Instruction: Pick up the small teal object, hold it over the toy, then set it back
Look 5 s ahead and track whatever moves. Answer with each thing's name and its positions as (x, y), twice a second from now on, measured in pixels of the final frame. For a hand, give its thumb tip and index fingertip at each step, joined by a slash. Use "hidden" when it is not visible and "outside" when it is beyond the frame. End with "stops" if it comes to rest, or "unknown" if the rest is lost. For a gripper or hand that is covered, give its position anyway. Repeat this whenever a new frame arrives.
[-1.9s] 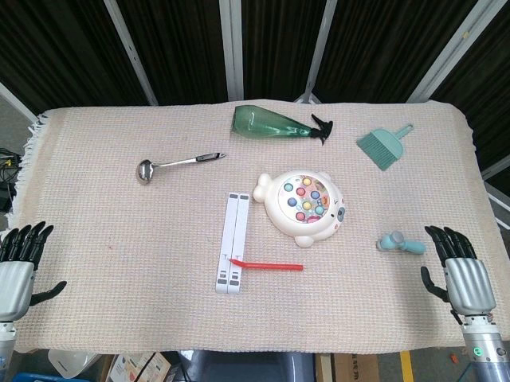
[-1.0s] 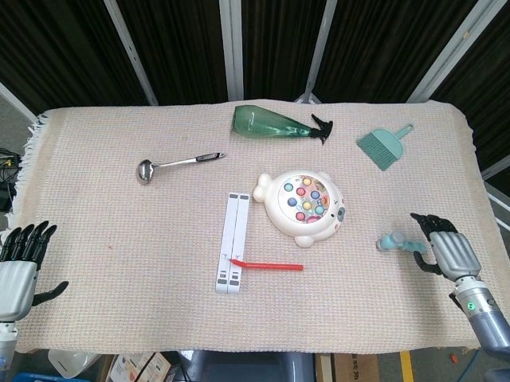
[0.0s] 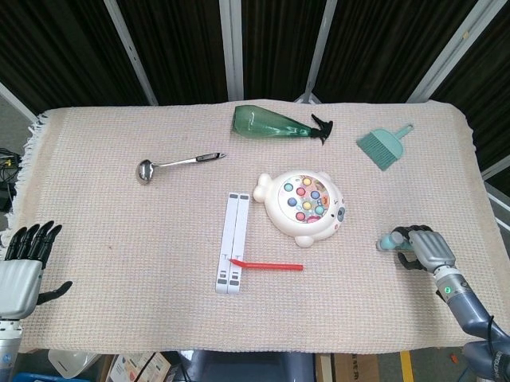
small teal toy hammer: (400, 244) (400, 244) (400, 243) (400, 242) (399, 238) (385, 228) (349, 204) (331, 203) (329, 200) (322, 201) (318, 203)
right robot hand: (399, 253)/(394, 231) (400, 252)/(396, 232) (400, 249)/(398, 233) (400, 246)/(399, 234) (398, 243)/(400, 231) (385, 232)/(386, 220) (350, 208)/(346, 196) (332, 206)/(327, 194) (330, 204)/(324, 192) (323, 205)/(318, 193) (318, 206)/(312, 193)

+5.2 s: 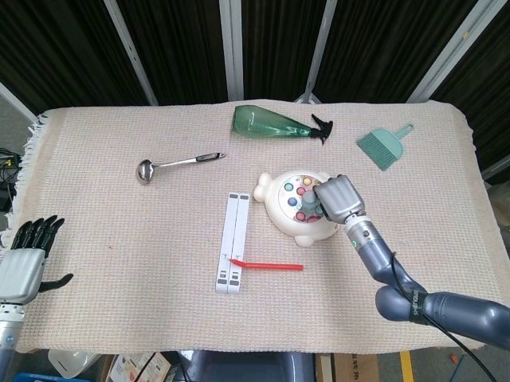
small teal toy hammer: (320, 201) (365, 200) (397, 204) (398, 210) (399, 212) (400, 219) (399, 220) (399, 217) stops
right robot hand: (321, 205)/(315, 192) (365, 204)/(362, 192) (393, 209)/(394, 197) (396, 215)/(398, 204) (397, 218)/(399, 207) (399, 228)/(396, 212) (399, 230)/(393, 210) (397, 224)/(392, 205) (396, 217)/(391, 201) (398, 216)/(395, 193) (404, 216)/(401, 181)

